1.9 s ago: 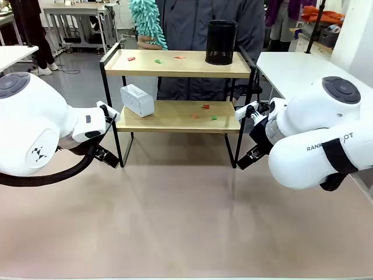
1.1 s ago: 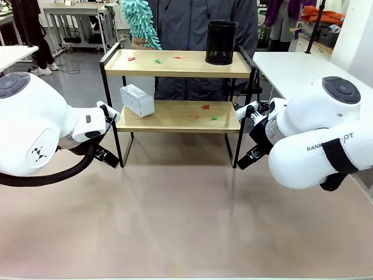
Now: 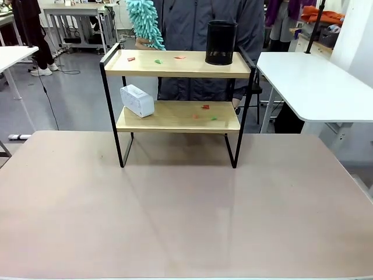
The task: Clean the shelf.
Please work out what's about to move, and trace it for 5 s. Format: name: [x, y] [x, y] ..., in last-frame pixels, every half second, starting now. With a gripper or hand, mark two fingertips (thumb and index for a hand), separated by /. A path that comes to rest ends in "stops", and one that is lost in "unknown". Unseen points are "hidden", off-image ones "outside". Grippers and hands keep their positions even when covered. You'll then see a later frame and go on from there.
turquoise microfiber duster: [145, 21] [140, 21] [101, 36] [94, 42] [87, 47] stops
hand on the left: [146, 37]/[150, 41] [141, 36]/[146, 40] [118, 24]/[113, 34] [112, 28]/[105, 35] [107, 31]/[97, 36] stops
robot's left gripper: outside outside outside outside outside outside outside [35, 30]/[41, 61] [55, 38]/[61, 71] [56, 45]/[60, 78] [57, 42]/[61, 75]

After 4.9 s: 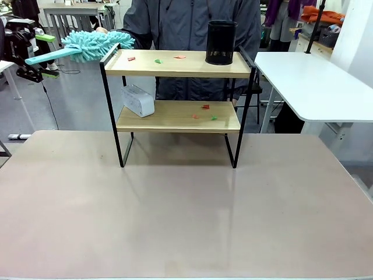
turquoise microfiber duster: [85, 47] [84, 47] [84, 46] [76, 45] [53, 43] [31, 41] [28, 90] [29, 101] [29, 101] [29, 101] [35, 115]
small white box: [138, 100] [138, 100] [138, 100] [138, 100] [138, 100] [138, 100] [138, 100] [138, 100] [138, 100] [145, 93] [153, 72]
hand on the left: [106, 32]/[96, 35] [105, 31]/[95, 34] [105, 29]/[94, 32] [105, 29]/[94, 31] outside outside outside outside [164, 98]/[154, 99] [154, 84]/[140, 94] [155, 62]/[145, 74]
hand on the right: [230, 112]/[231, 119] [230, 112]/[231, 119] [230, 112]/[231, 119] [227, 112]/[229, 119] [221, 112]/[224, 119] [216, 112]/[218, 120] outside [221, 116]/[224, 123] [229, 116]/[232, 123] [232, 120]/[235, 127] outside
robot's left gripper: [56, 43]/[61, 75] [65, 53]/[66, 59] [66, 50]/[67, 60] [67, 54]/[68, 58] [39, 42]/[41, 46] outside outside outside stops

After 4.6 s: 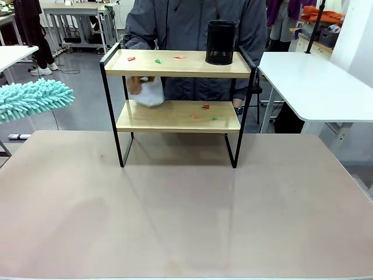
turquoise microfiber duster: [29, 101] [37, 119] [44, 136] [51, 153] [84, 121] [96, 138] [103, 136] [118, 128] [138, 108] [138, 111] [142, 110]
small white box: [147, 91] [154, 67] [162, 42] [169, 18] [174, 9] [195, 4] [196, 5] [198, 5] stops
hand on the left: [152, 80]/[136, 92] [155, 58]/[147, 69] [158, 36]/[159, 47] [161, 15]/[171, 24] [167, 3]/[176, 13] [186, 0]/[198, 5] [188, 0]/[199, 6] [189, 1]/[200, 7] [190, 1]/[201, 8] stops
hand on the right: [233, 121]/[235, 128] outside outside outside [219, 113]/[222, 121] [231, 115]/[234, 123] [232, 117]/[235, 125] stops
robot's left gripper: outside outside outside outside outside [16, 160]/[18, 160] [31, 158]/[32, 159] [78, 148]/[77, 149] [114, 130]/[112, 131] [120, 131]/[119, 132] [132, 129]/[129, 130]

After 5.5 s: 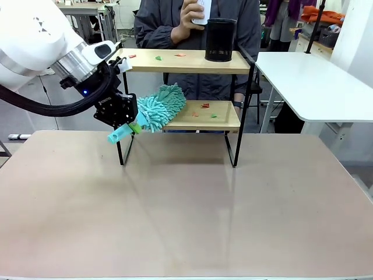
turquoise microfiber duster: [152, 113] [157, 116] [164, 120] [173, 123] [188, 132] [180, 142] [171, 142] [132, 146] [93, 151] [64, 152] [77, 138]
red paper scrap: [206, 106] [206, 106] [209, 107] [216, 108] hidden [228, 111] stops
orange paper scrap: [195, 114] [195, 116] [200, 118] [210, 120] [232, 138] [222, 181] stops
green paper scrap: [214, 116] [213, 117] [214, 118] [216, 118] [236, 128] [259, 187] [260, 191] stops
robot's left gripper: [140, 133]/[137, 134] [142, 137]/[139, 138] [148, 141]/[145, 142] [156, 144]/[153, 145] [163, 152]/[160, 152] [143, 158]/[141, 158] [134, 157]/[133, 157] [66, 156]/[67, 157] outside outside outside

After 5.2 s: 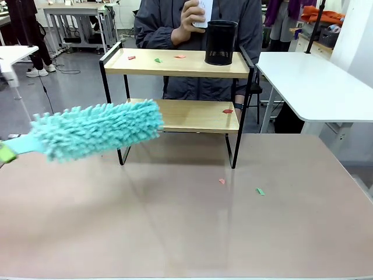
turquoise microfiber duster: [82, 133] [103, 131] [124, 129] [147, 120] [163, 123] [181, 119] [193, 122] [199, 126] [205, 129] [183, 135] [126, 155]
red paper scrap: [228, 111] [228, 111] [228, 111] [228, 111] [228, 111] [228, 111] [228, 111] [233, 126] [239, 145] stops
robot's left gripper: [6, 162]/[8, 163] [80, 169]/[80, 169] [82, 169]/[81, 169] [133, 150]/[129, 150] [152, 152]/[148, 152] [173, 147]/[169, 147] [184, 148]/[180, 149] [194, 157]/[190, 157] [190, 155]/[187, 155] [164, 161]/[161, 161] [68, 186]/[68, 186]

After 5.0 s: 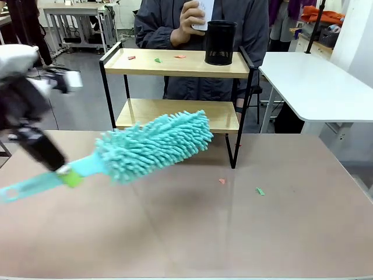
turquoise microfiber duster: [126, 155] [59, 130] [10, 91] [9, 93] [9, 91] [9, 91] [9, 91] [6, 33] [55, 36] [40, 28] [75, 28]
small white box: [202, 11] [186, 36] [163, 80] [142, 100] stops
black mesh pen holder: [220, 43] [220, 43] [220, 43] [220, 43] [220, 43] [219, 34] [210, 15] [194, 2] [187, 7] [186, 8] [203, 8]
hand on the left: [198, 3]/[205, 14] [183, 29]/[184, 37] [164, 75]/[154, 82] [150, 92]/[132, 98] [195, 27]/[200, 36] [207, 23]/[214, 37] [206, 7]/[212, 17] [189, 0]/[197, 2] [183, 1]/[191, 8] [183, 1]/[191, 9] [202, 1]/[209, 9]
hand on the right: [234, 123]/[236, 131] [234, 123]/[236, 130] [234, 122]/[236, 129] [234, 121]/[237, 129] [235, 121]/[238, 129] [238, 124]/[241, 132] [245, 127]/[248, 134] [234, 118]/[236, 125] [231, 120]/[233, 127] [231, 120]/[234, 127] [234, 119]/[237, 127]
robot's left gripper: [68, 186]/[68, 186] outside outside outside outside outside outside outside outside outside [70, 41]/[69, 46]

